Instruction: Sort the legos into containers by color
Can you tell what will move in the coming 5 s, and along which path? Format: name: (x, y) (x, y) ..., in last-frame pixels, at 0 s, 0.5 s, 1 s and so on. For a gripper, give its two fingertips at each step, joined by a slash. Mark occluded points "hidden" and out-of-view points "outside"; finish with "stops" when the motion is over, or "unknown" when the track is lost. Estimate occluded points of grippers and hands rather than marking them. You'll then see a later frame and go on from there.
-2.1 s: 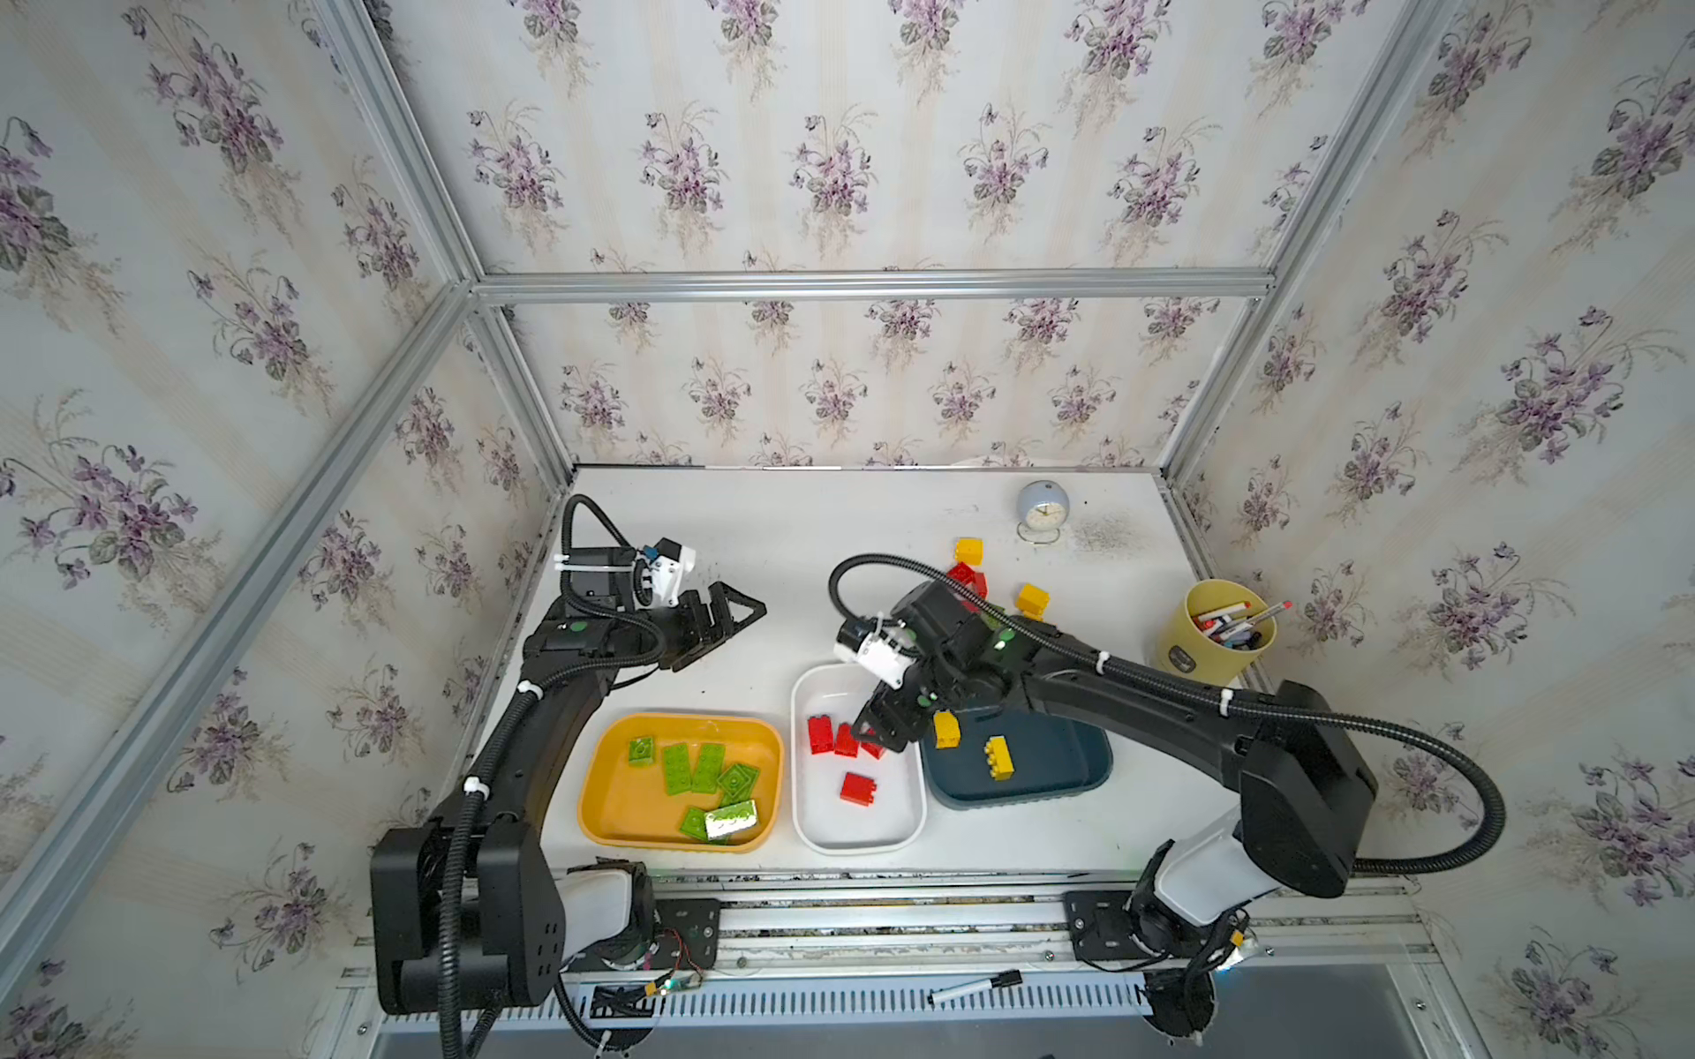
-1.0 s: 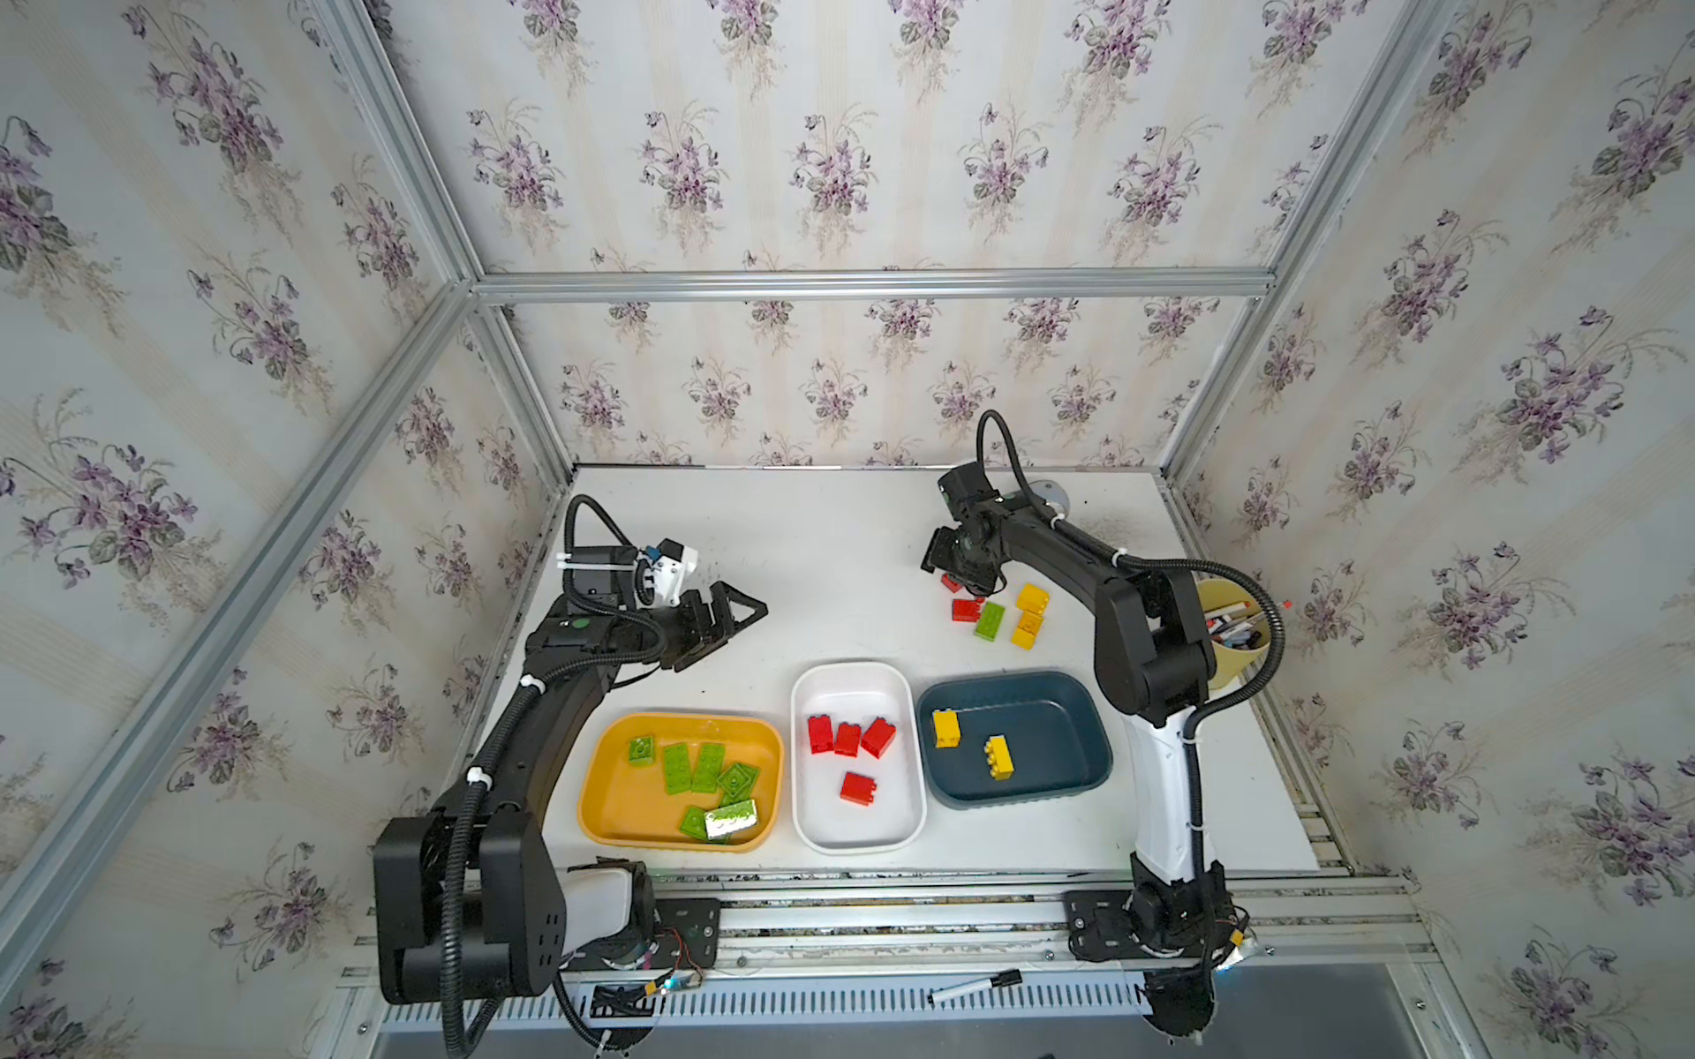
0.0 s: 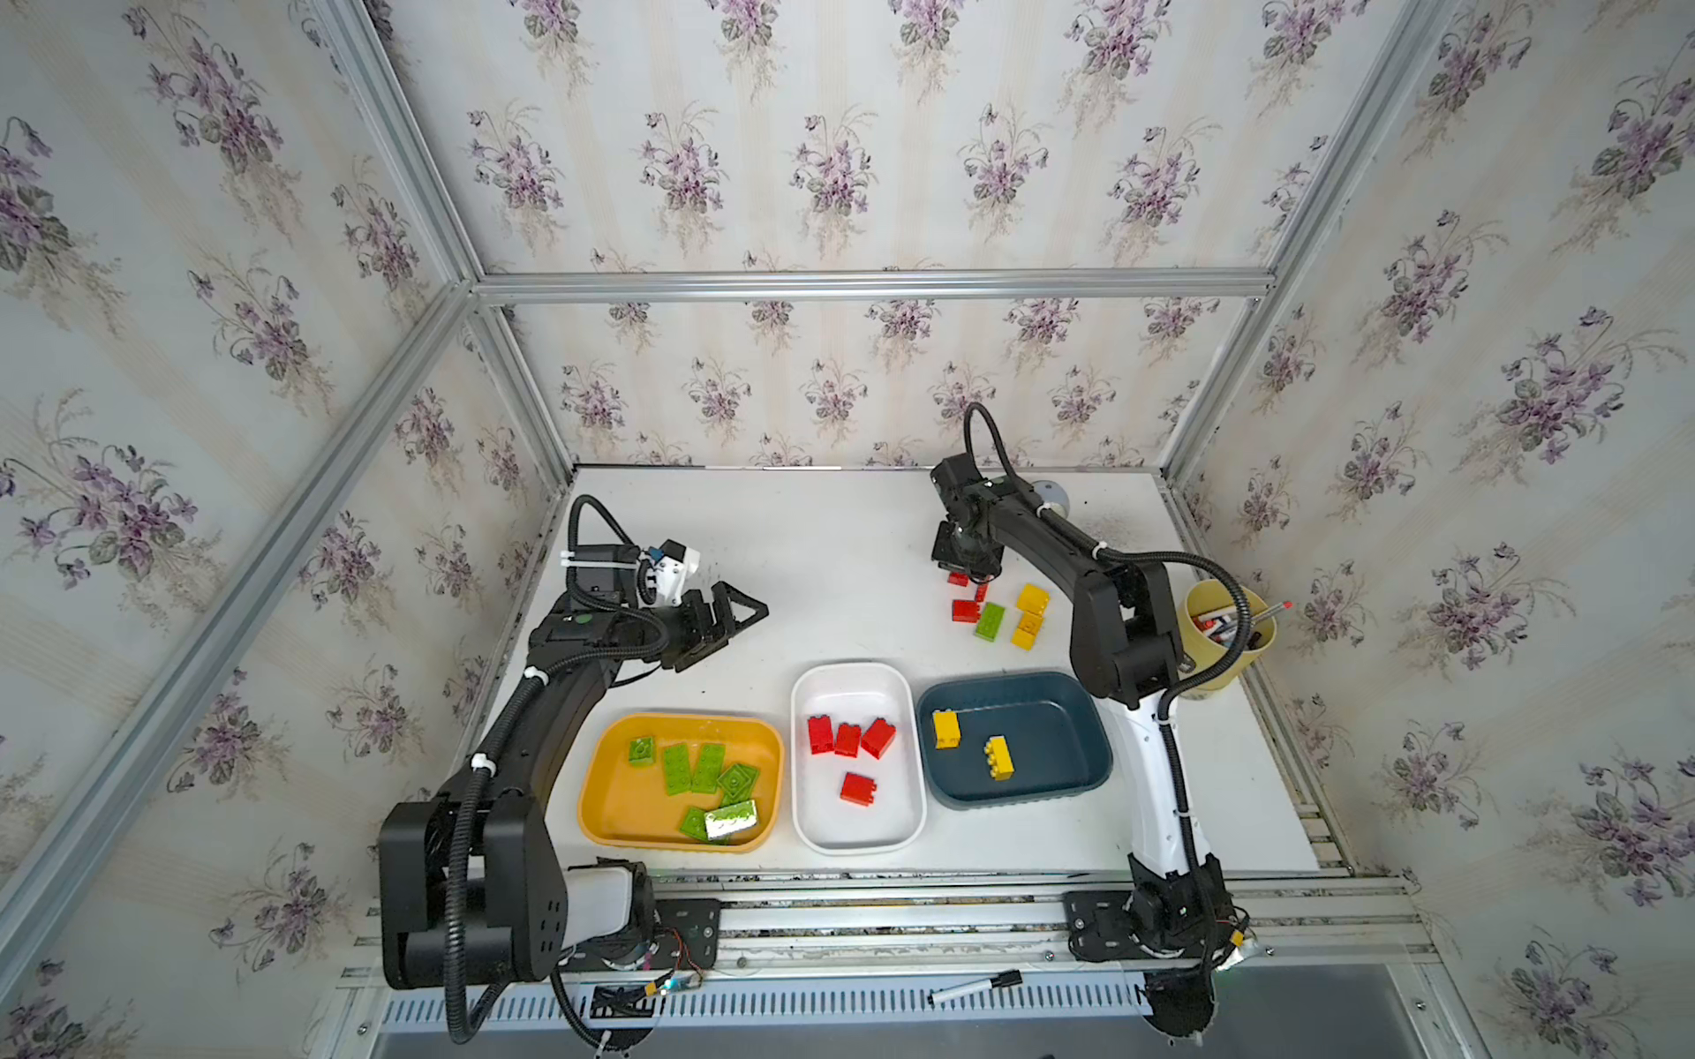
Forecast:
red lego brick: (961, 575) (935, 585) hidden (829, 762) stops
red lego brick: (980, 585) (980, 585) (980, 585) hidden hidden (980, 585) (980, 585) hidden hidden hidden (898, 665)
robot's right gripper: (951, 565)/(969, 569) (905, 601)/(923, 598) (837, 757)/(851, 740) (854, 692)/(888, 668) (944, 573)/(987, 577) (953, 572)/(989, 576) (961, 574)/(993, 577) (961, 588)/(993, 588) (965, 590)/(986, 588) (955, 573)/(976, 570) (879, 705)/(894, 687)

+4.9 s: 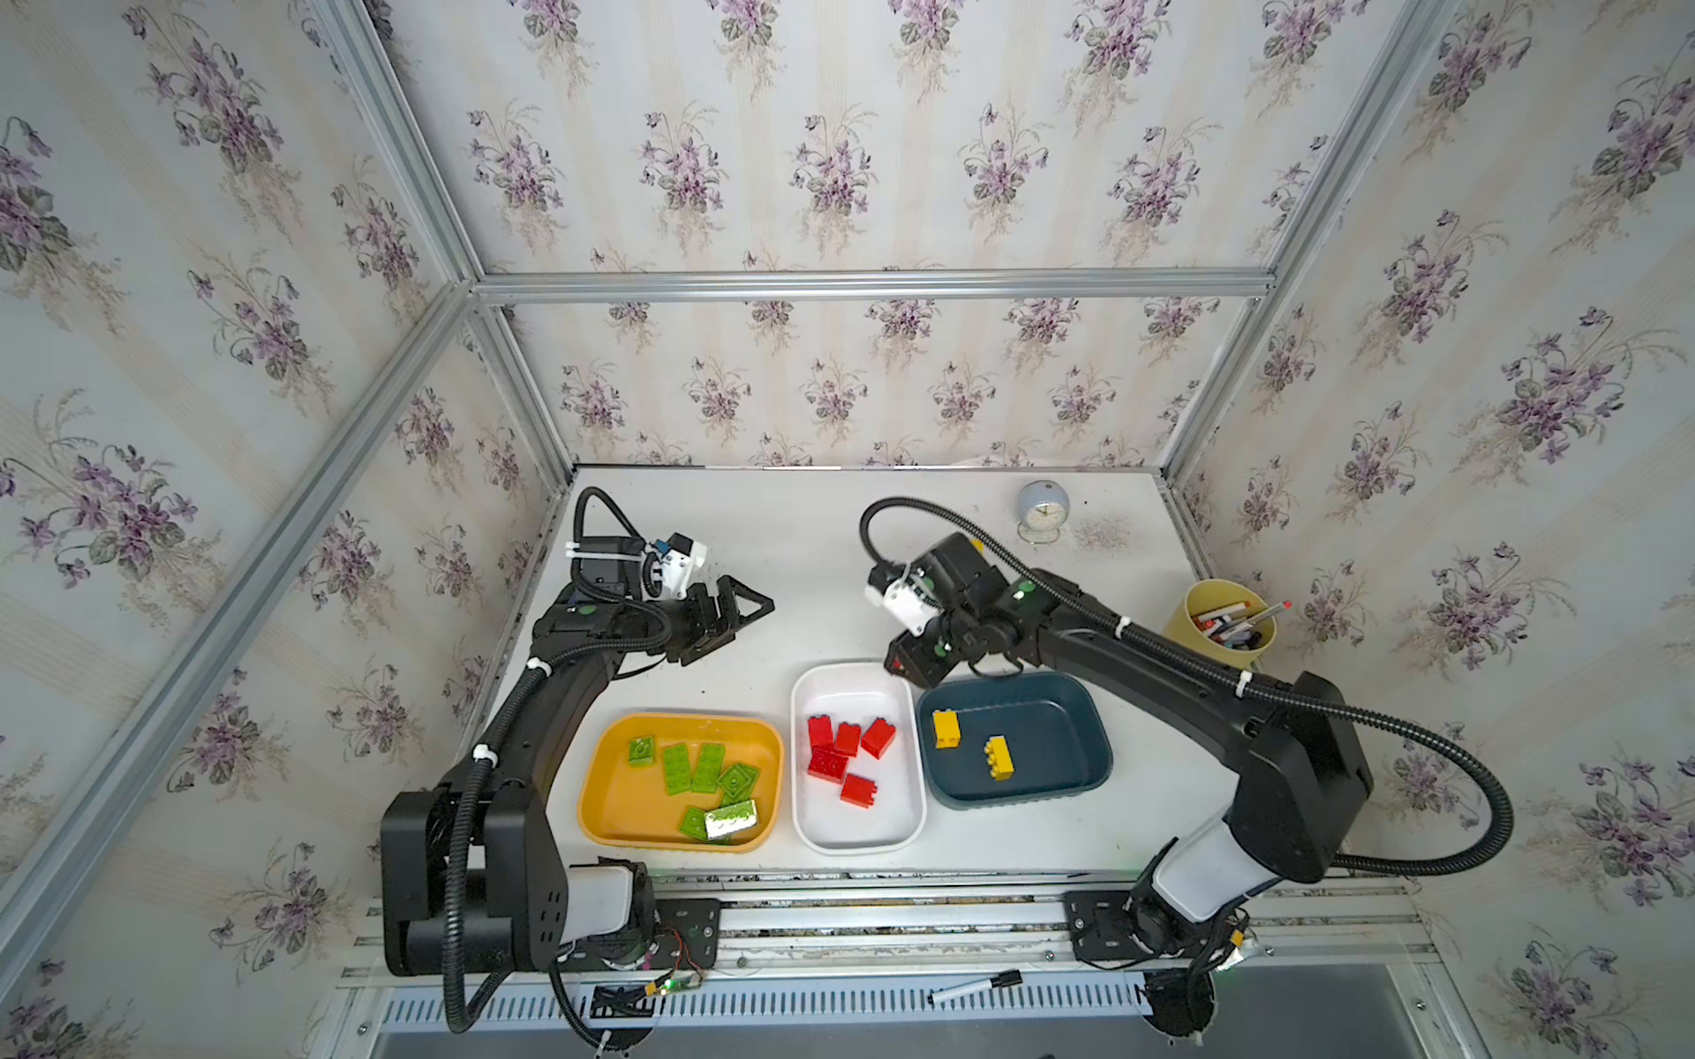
red lego brick: (898, 665) hidden hidden (887, 778) stops
red lego brick: hidden (964, 609) (964, 609) (964, 609) (961, 609) (957, 609) (955, 607) (940, 618) (906, 657) (865, 709) (863, 707)
robot's right gripper: (890, 664)/(906, 650) (878, 790)/(898, 749) (926, 663)/(954, 628) (960, 629)/(979, 602) (959, 632)/(974, 600) (960, 633)/(968, 612) (944, 625)/(959, 603) (952, 617)/(962, 604) (893, 684)/(898, 663) (862, 716)/(869, 670) (934, 600)/(956, 564)

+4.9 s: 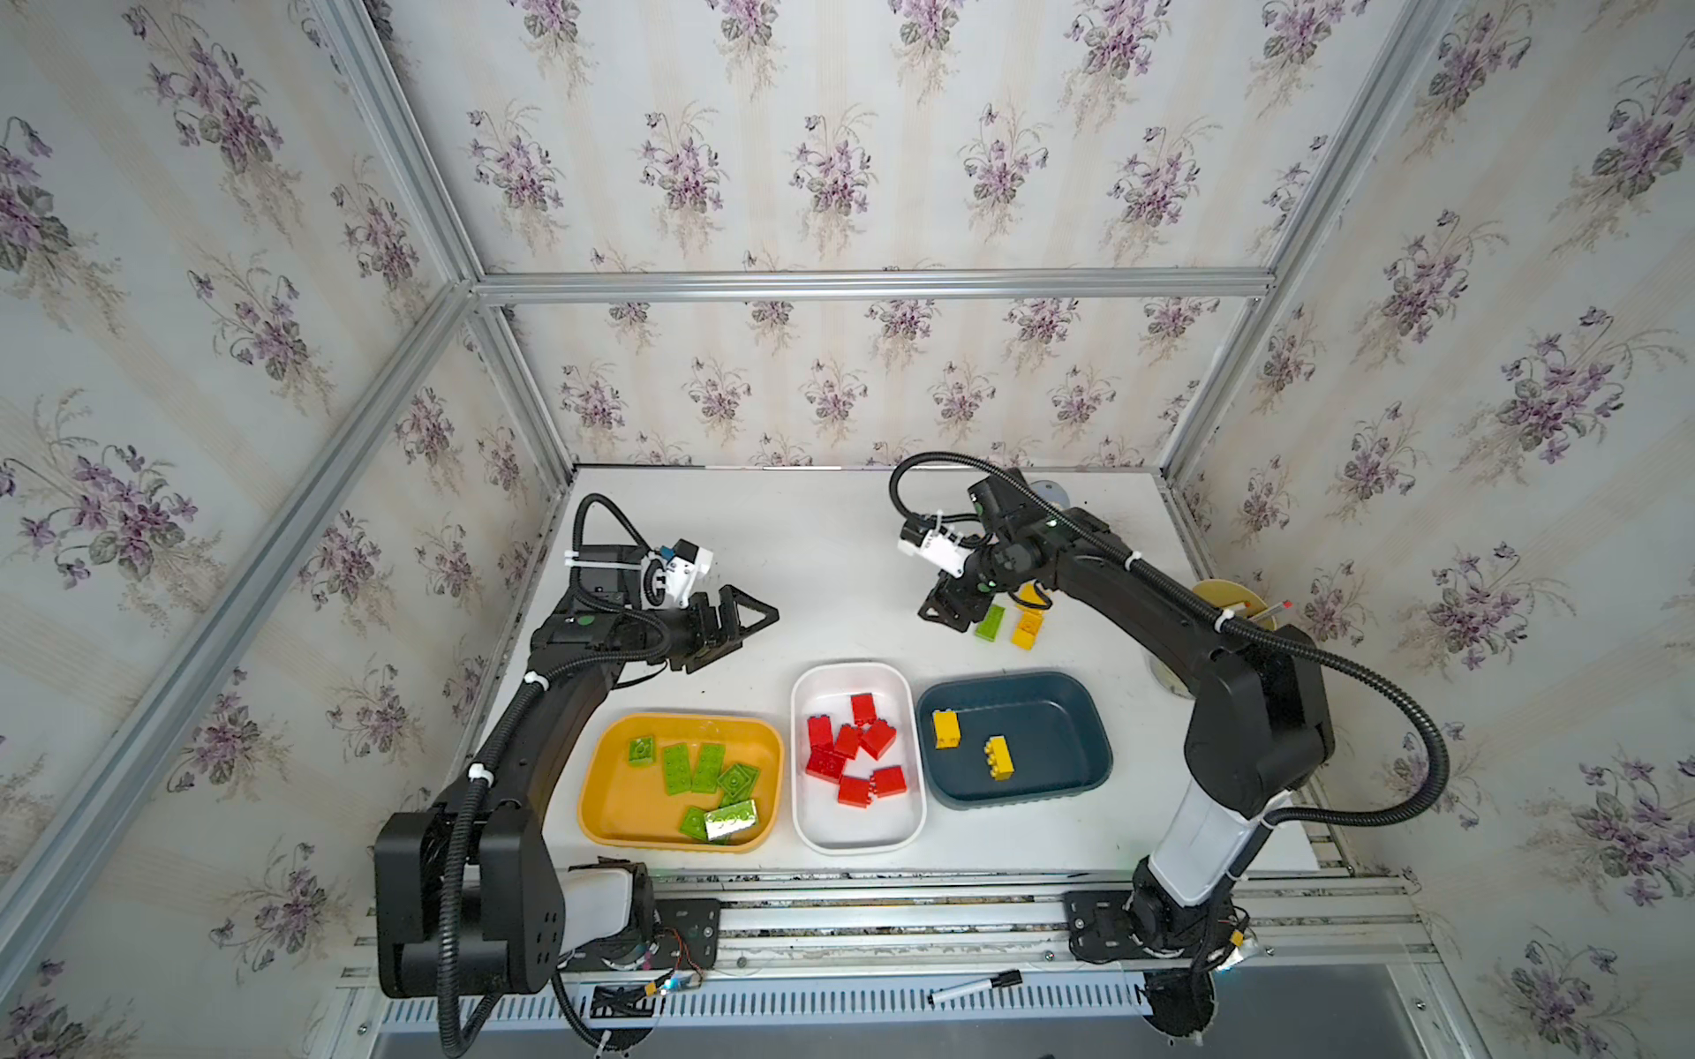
yellow square lego brick: (969, 551) (969, 551) (969, 551) (966, 551) (967, 533) (987, 580) (996, 699) (983, 751) (977, 776) stops
robot's right gripper: (918, 618)/(938, 580) (961, 569)/(983, 536) (965, 565)/(986, 534) (962, 565)/(976, 544) (963, 549)/(972, 537) (980, 591)/(990, 575) (999, 719)/(1007, 698) (981, 729)/(1004, 685) (1021, 622)/(1059, 600) (1016, 609)/(1043, 586) (1023, 609)/(1034, 599)

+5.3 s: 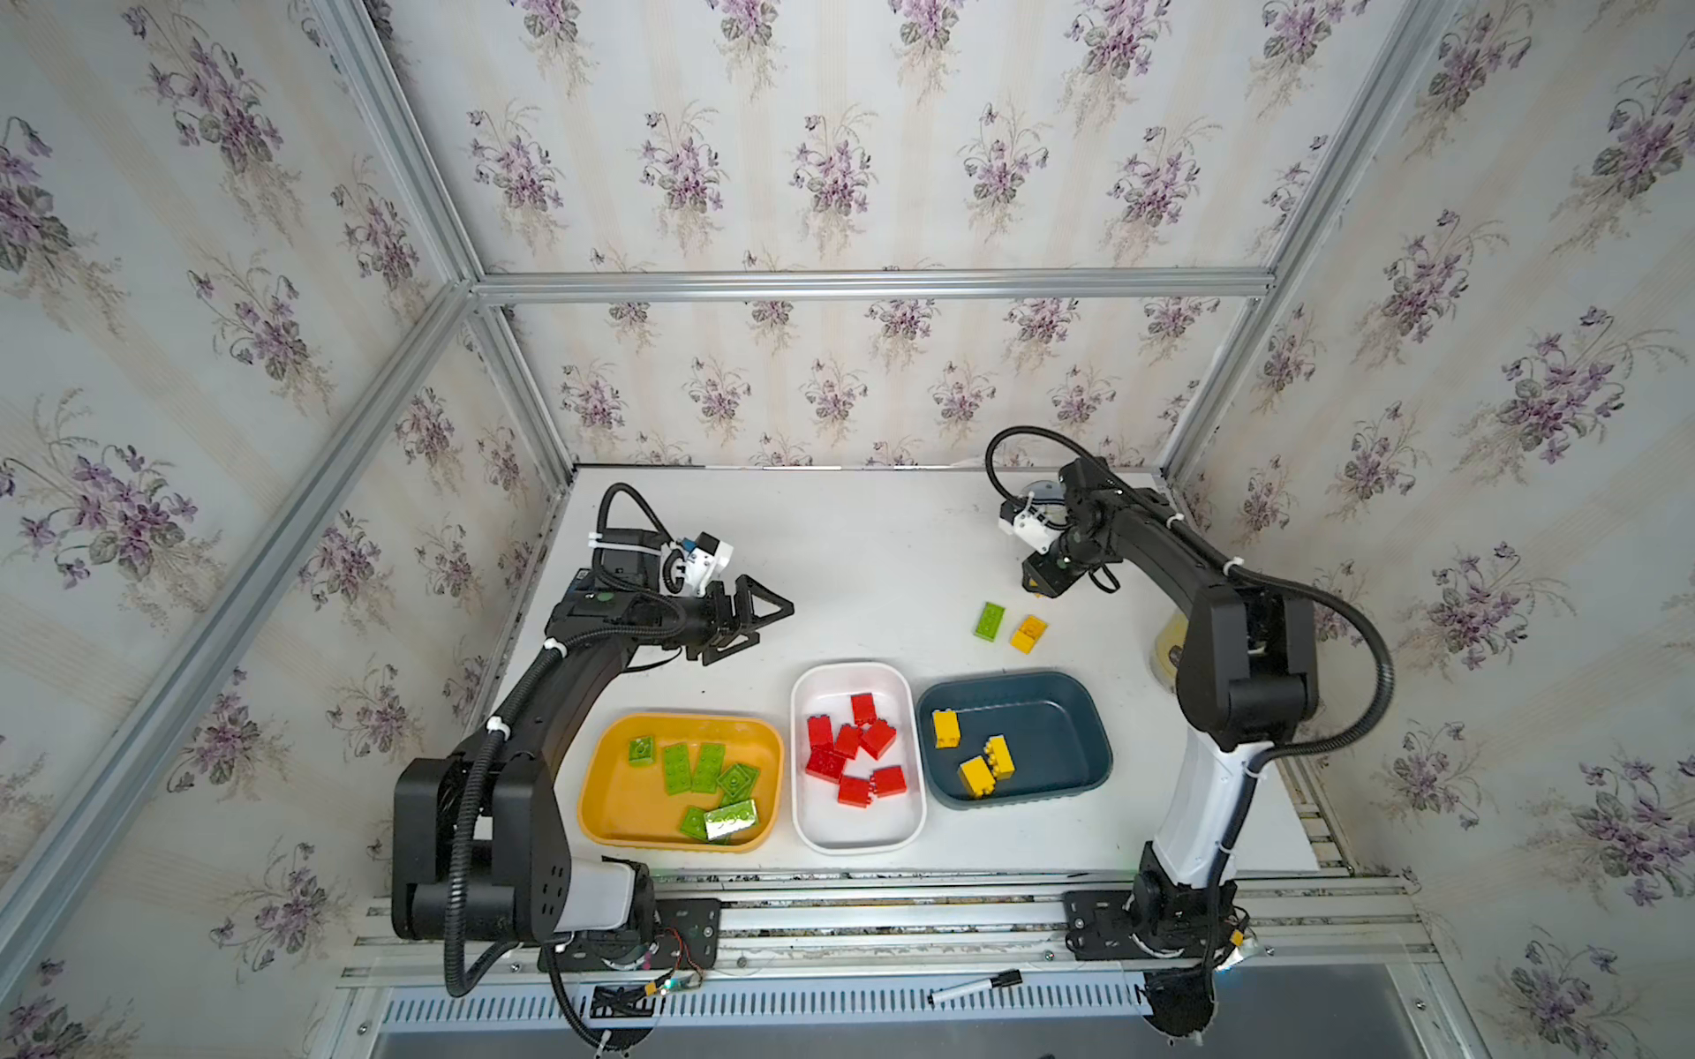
yellow rounded lego brick: (1033, 575) (1037, 661) (1037, 748) (1033, 765) stops
yellow long lego brick: (1028, 633) (1028, 633) (1028, 633) (1028, 633) (1028, 633) (1028, 634) (1033, 624) (1035, 651) (1025, 731) stops
robot's right gripper: (1026, 588)/(1039, 577) (1015, 660)/(1026, 643) (1025, 749)/(1046, 710) (1021, 637)/(1054, 612) (1023, 610)/(1067, 618) (1017, 622)/(1051, 637) (1023, 622)/(1041, 629) (1009, 643)/(1031, 645) (1000, 721)/(1040, 720) (985, 621)/(1030, 632) (970, 606)/(1008, 619)

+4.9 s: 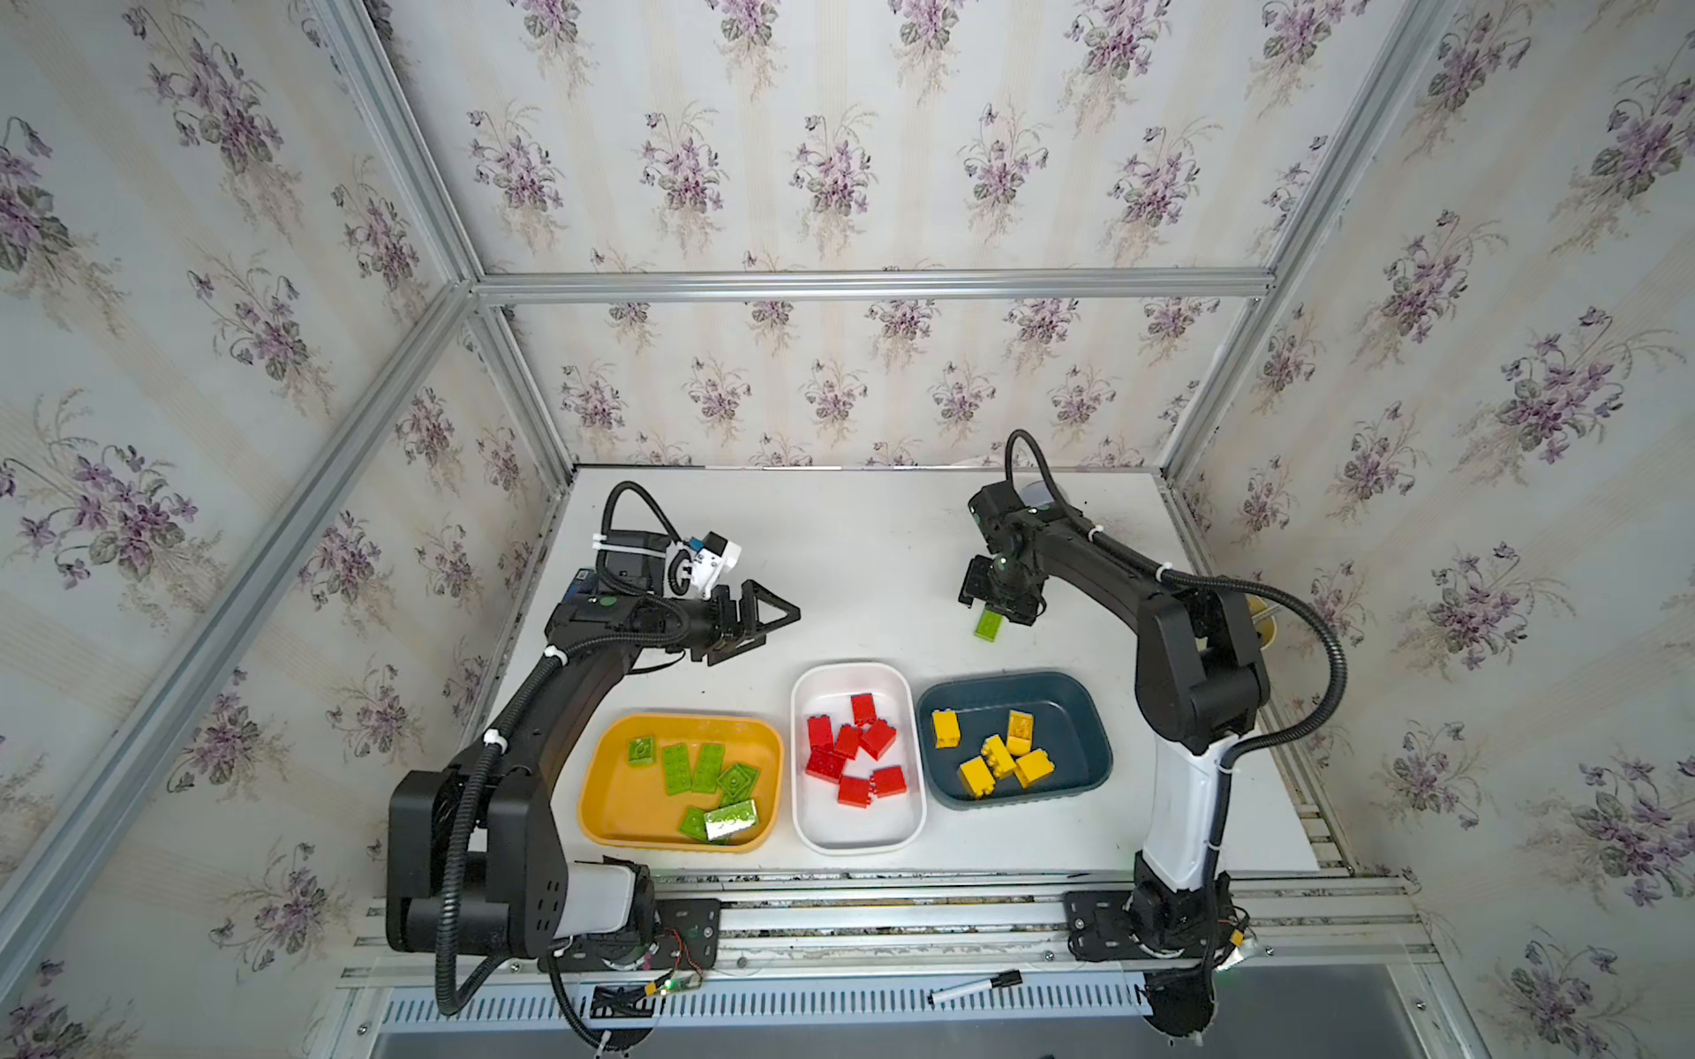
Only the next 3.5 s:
green lego brick: (991, 620) (991, 620) (953, 619) (805, 683) (747, 757) stops
robot's left gripper: (766, 637)/(798, 614) (765, 639)/(797, 616) (754, 635)/(785, 611) (725, 622)/(759, 593) (686, 654)/(732, 623) (665, 667)/(715, 636) (606, 666)/(668, 639) (611, 634)/(677, 620)
robot's right gripper: (971, 603)/(1011, 617) (978, 618)/(1001, 625) (948, 596)/(968, 598) (796, 685)/(812, 677) (729, 762)/(741, 749) (741, 727)/(765, 700) (922, 633)/(962, 613) (1025, 607)/(1085, 600)

